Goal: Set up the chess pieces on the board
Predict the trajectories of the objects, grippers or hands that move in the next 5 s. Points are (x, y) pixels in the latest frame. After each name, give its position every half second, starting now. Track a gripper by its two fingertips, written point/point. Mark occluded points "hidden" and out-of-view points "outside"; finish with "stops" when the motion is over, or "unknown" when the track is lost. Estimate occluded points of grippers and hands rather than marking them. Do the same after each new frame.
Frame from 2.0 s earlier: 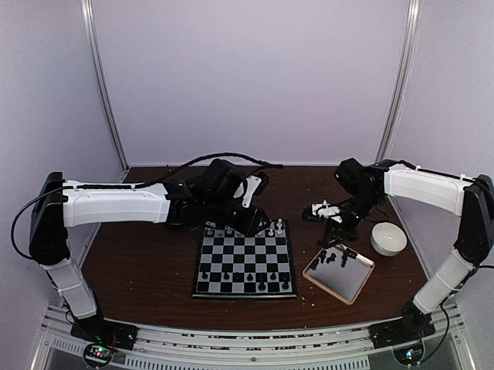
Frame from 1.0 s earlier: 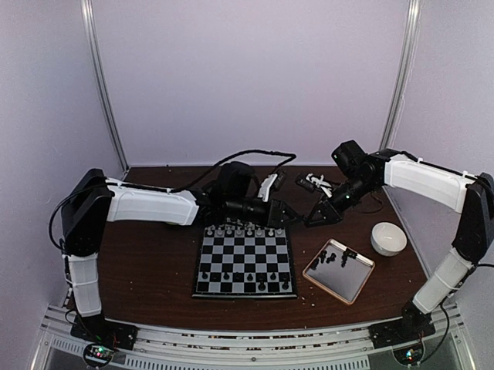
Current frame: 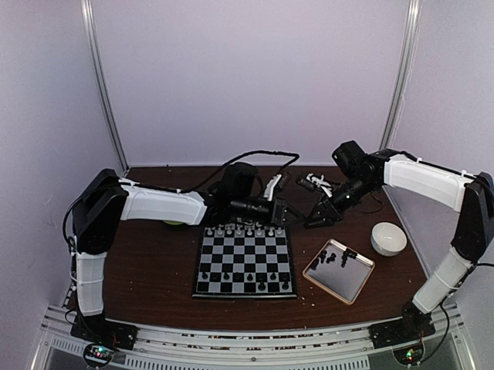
black chess knight: (303, 220) (252, 227) (207, 270) (208, 286) (214, 284) stops
robot's left gripper: (302, 219)/(302, 219) (245, 211)/(246, 212) (200, 269)/(200, 270) (208, 284)/(209, 285) (214, 283)/(214, 283) (213, 284)/(214, 285) (212, 283)/(214, 285) (210, 281)/(214, 285) (209, 276)/(216, 282) (220, 220)/(230, 227) (241, 213)/(251, 218)
robot's right gripper: (306, 226)/(309, 220) (332, 206)/(336, 197) (331, 210)/(335, 201) (331, 211)/(335, 202) (331, 212)/(335, 203) (331, 213)/(335, 204) (331, 214)/(334, 205) (331, 214)/(334, 206) (331, 214)/(336, 205) (345, 172)/(362, 157) (351, 234)/(351, 223)

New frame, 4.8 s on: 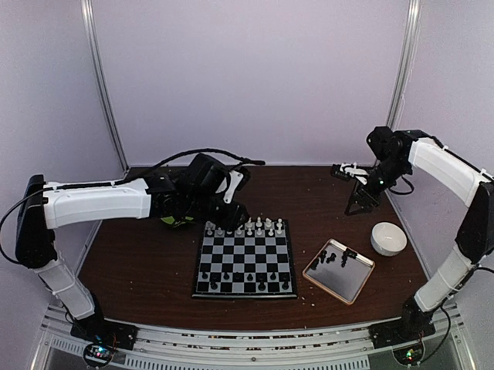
black chess rook: (331, 258) (331, 258) (331, 258) (331, 258) (331, 260) (315, 244) (298, 228) (294, 222) stops
robot's left gripper: (237, 213)/(248, 218) (248, 210)/(259, 214) (248, 214)/(258, 218) (251, 216)/(261, 220) (252, 217)/(262, 221) (253, 218)/(262, 222) (267, 217)/(274, 221) (285, 230)/(291, 234) (288, 227)/(295, 231) (290, 221)/(295, 224) (292, 220)/(295, 222)
robot's right gripper: (347, 214)/(350, 203) (347, 252)/(343, 241) (337, 255)/(333, 246) (336, 260)/(332, 252) (337, 261)/(334, 256) (329, 252)/(327, 248) (302, 236)/(302, 232) (296, 227)/(296, 225) (296, 228)/(296, 226) stops

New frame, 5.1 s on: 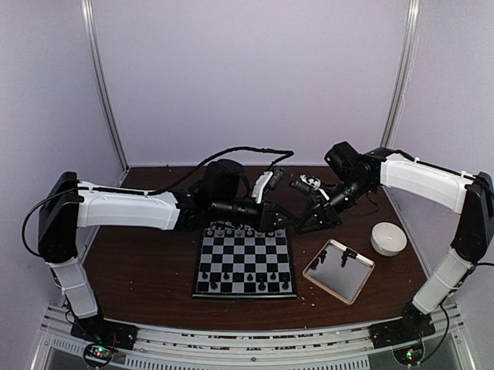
black chess rook: (294, 224) (294, 224) (295, 224) (279, 219) (236, 238) (199, 273) (200, 281) (201, 285) stops
robot's left gripper: (293, 220)/(296, 221) (294, 220)/(296, 221) (294, 222)/(296, 222) (284, 220)/(286, 220) (225, 239)/(227, 240) (195, 272)/(197, 273) (199, 280)/(201, 281) (201, 281)/(204, 282) stops
robot's right gripper: (297, 232)/(296, 229) (297, 232)/(296, 229) (297, 232)/(296, 230) (302, 231)/(300, 222) (312, 217)/(316, 201) (312, 221)/(317, 204) (312, 221)/(318, 204) (312, 222)/(317, 205) (312, 224)/(317, 207) stops

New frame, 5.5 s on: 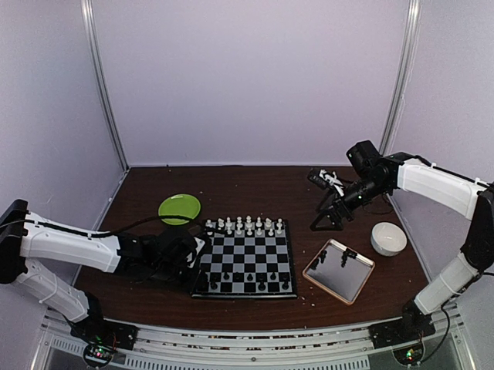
tall black chess piece: (344, 260) (344, 260) (344, 260) (344, 260) (344, 260) (344, 260) (344, 260) (344, 260) (344, 260) (335, 262) (321, 266)
robot's left gripper: (202, 279)/(206, 281) (200, 280)/(205, 283) (203, 280)/(207, 282) (201, 279)/(207, 283) (195, 232)/(206, 238) (237, 204)/(249, 209) (247, 208)/(258, 213) (246, 213)/(257, 218) (248, 212)/(260, 217) (250, 216)/(261, 221) (252, 221)/(262, 225)
robot's right gripper: (312, 228)/(317, 211) (312, 229)/(317, 213) (312, 229)/(317, 213) (312, 229)/(317, 213) (334, 184)/(345, 170) (347, 220)/(349, 211) (356, 254)/(351, 245) (353, 255)/(347, 247) (349, 257)/(345, 251) (347, 257)/(344, 253) (328, 251)/(327, 249)

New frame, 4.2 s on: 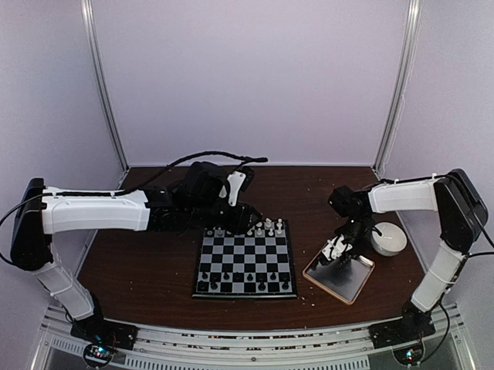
tall black chess piece: (344, 260) (331, 263) (325, 266) (339, 266) (347, 264) (349, 264) (351, 264) (352, 264) (352, 264) (353, 264) (342, 256)
robot's left gripper: (249, 213)/(260, 218) (250, 216)/(261, 221) (257, 231)/(265, 236) (263, 239)/(271, 245) stops
robot's right gripper: (349, 258)/(344, 252) (343, 256)/(340, 252) (322, 254)/(321, 252) (333, 257)/(333, 253) (349, 261)/(349, 255) (361, 264)/(355, 254) (361, 262)/(354, 254) (359, 260)/(353, 253) (354, 269)/(349, 261) (358, 267)/(354, 258) (358, 266)/(356, 261)

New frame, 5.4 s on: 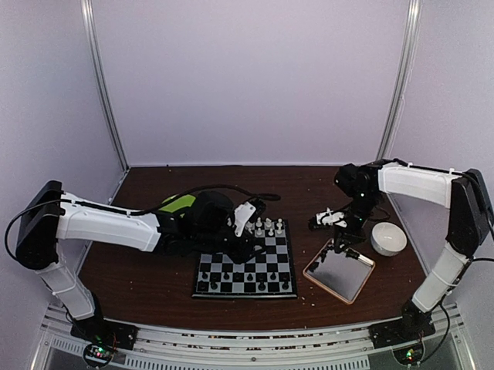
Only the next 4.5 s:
tall black chess piece: (331, 247) (309, 233) (303, 234) (303, 234) (303, 234) (303, 234) (296, 232) (270, 229) (240, 256) (241, 281)
robot's left gripper: (258, 242)/(266, 249) (277, 237)/(285, 246) (292, 228)/(300, 236) (298, 225)/(305, 231) (299, 225)/(305, 231) (298, 227)/(303, 231) (298, 228)/(300, 230) (268, 217)/(271, 219) (236, 253)/(238, 256) (244, 278)/(246, 281)
robot's right gripper: (337, 251)/(336, 247) (311, 240)/(311, 237) (306, 241)/(306, 239) (305, 242)/(305, 240) (305, 242)/(305, 240) (304, 241)/(304, 239) (304, 240)/(304, 236) (318, 237)/(318, 231) stops

